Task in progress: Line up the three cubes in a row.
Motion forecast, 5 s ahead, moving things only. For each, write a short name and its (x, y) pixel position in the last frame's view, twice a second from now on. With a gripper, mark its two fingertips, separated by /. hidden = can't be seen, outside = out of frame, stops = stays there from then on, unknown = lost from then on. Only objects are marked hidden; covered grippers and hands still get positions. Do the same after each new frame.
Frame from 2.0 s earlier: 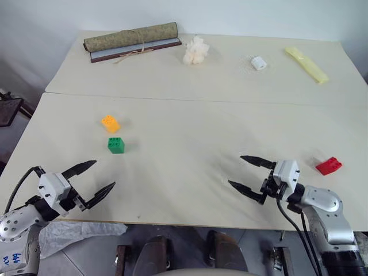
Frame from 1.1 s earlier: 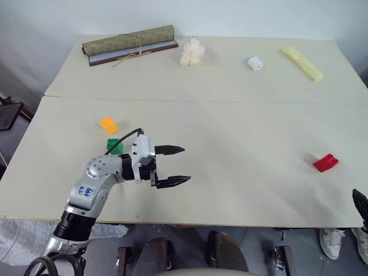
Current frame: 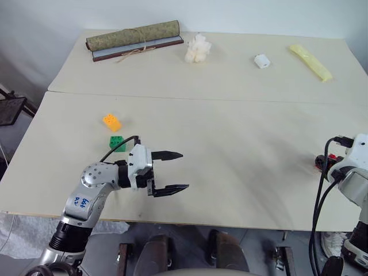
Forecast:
red toy brick: (330, 163) (264, 135) (232, 139) (228, 141) (226, 141) (226, 143) (219, 143) (217, 142) (216, 141) (220, 141) (220, 142)
green toy brick: (118, 144) (113, 146) (110, 147) (110, 146) (109, 147) (109, 147) (108, 147) (108, 147) (110, 146) (115, 144) (118, 144)
yellow-orange toy brick: (112, 122) (107, 124) (104, 125) (103, 125) (103, 125) (102, 125) (101, 126) (102, 126) (104, 125) (109, 123) (109, 123)
left gripper: (183, 156)/(189, 185) (171, 154)/(179, 183) (160, 153)/(170, 180) (151, 153)/(163, 179) (157, 154)/(167, 183) (161, 157)/(168, 186) (145, 160)/(156, 185) (108, 164)/(128, 183) (55, 183)/(83, 191) (68, 168)/(97, 174) (107, 142)/(131, 142)
right gripper: (320, 156)/(316, 164) (257, 129)/(252, 142) (224, 134)/(225, 148) (217, 124)/(219, 146) (224, 130)/(222, 152) (226, 136)/(221, 151) (221, 135)/(220, 152) (229, 130)/(228, 153) (235, 139)/(235, 165) (246, 142)/(244, 168) (243, 147)/(243, 175)

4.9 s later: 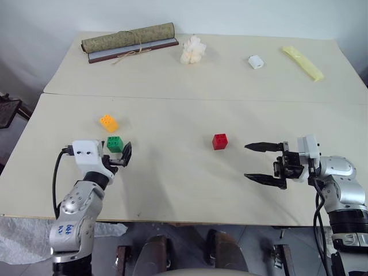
green toy brick: (115, 144) (129, 144) (171, 144) (196, 144) (192, 143) (194, 143) (196, 143) (192, 144) stops
yellow-orange toy brick: (109, 124) (112, 122) (112, 122) (112, 121) (108, 124) (110, 122) (113, 121) (111, 125) (133, 132) (154, 139) (167, 144)
left gripper: (103, 141)/(130, 141) (122, 144)/(135, 145) (168, 139)/(174, 148) (193, 134)/(195, 149) (177, 123)/(178, 147) (88, 148)/(111, 162) (68, 158)/(93, 164) (91, 119)/(109, 130) (121, 125)/(132, 137) (151, 132)/(156, 144) (169, 135)/(170, 151)
right gripper: (244, 147)/(244, 175) (242, 149)/(241, 177) (264, 153)/(256, 180) (274, 155)/(262, 181) (256, 149)/(247, 177) (229, 137)/(225, 168) (225, 140)/(222, 171) (235, 141)/(230, 170) (240, 145)/(233, 174) (244, 149)/(237, 178) (248, 153)/(240, 181)

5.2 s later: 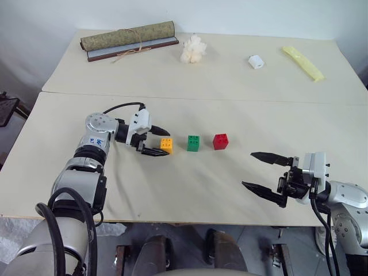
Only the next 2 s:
left gripper: (170, 135)/(170, 154) (164, 131)/(165, 153) (171, 132)/(173, 154) (164, 131)/(165, 154) (141, 130)/(143, 154)

